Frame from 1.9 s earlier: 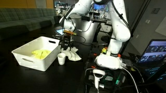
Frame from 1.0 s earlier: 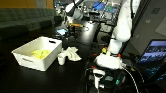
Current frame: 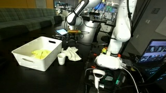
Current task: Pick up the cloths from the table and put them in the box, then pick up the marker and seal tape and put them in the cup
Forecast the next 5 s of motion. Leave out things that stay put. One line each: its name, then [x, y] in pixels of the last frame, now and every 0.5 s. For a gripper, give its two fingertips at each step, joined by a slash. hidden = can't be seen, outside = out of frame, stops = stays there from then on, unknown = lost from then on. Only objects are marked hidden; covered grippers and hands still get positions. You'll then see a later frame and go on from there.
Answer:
white cloth: [72, 54] [72, 54] [72, 54] [72, 54] [72, 54] [72, 54] [72, 55] [72, 53] [72, 51] [69, 46] [67, 39]
gripper: [75, 44]/[68, 45] [78, 46]/[71, 46] [77, 47]/[71, 48] [75, 47]/[69, 48] [76, 48]/[70, 49] [76, 49]/[70, 51] [74, 52]/[69, 53] [73, 51]/[71, 52] [71, 45]/[70, 45] [68, 38]/[67, 38] [67, 30]/[67, 29]

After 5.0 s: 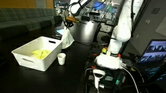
white cloth: [67, 39] [67, 36] [67, 32] [60, 27] [51, 24] [42, 28] [41, 45] [40, 51] stops
gripper: [67, 30]/[67, 29] [69, 26]/[68, 26] [66, 21]/[66, 21] [60, 13]/[59, 13] [49, 7]/[48, 7] [40, 12]/[39, 12] [41, 18]/[35, 17] [52, 24]/[43, 24] [66, 33]/[60, 35] [71, 39]/[67, 41] [71, 40]/[69, 44]

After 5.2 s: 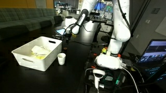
black tape roll with orange core: [65, 49] [65, 49] [65, 49] [65, 49] [65, 49] [65, 49] [65, 49] [65, 49] [65, 49] [66, 47] [67, 46]
gripper: [69, 40]/[68, 44] [66, 42]/[65, 46] [66, 46]/[65, 49] [65, 47]/[65, 50] [65, 48]/[65, 51] [66, 48]/[65, 51] [66, 48]/[65, 51] [65, 49]/[65, 51] [66, 49]/[65, 51] [67, 47]/[66, 49] [67, 46]/[67, 47]

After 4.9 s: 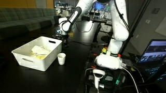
black tape roll with orange core: [66, 46] [67, 45] [65, 48] [63, 54] [62, 55] [62, 54] [63, 54] [63, 53] stops
gripper: [67, 46]/[67, 48] [68, 45]/[68, 47] [66, 48]/[65, 50] [63, 54]/[62, 56] [63, 54]/[60, 57] [63, 54]/[61, 56] [64, 54]/[62, 56] [65, 54]/[62, 56] [64, 53]/[61, 55] [63, 52]/[60, 54] [63, 53]/[60, 55]

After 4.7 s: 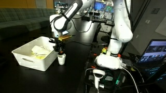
black tape roll with orange core: [61, 53] [62, 54] [62, 54] [62, 54] [62, 54] [61, 54] [61, 54] [61, 54] [61, 55] [61, 56] [61, 57]

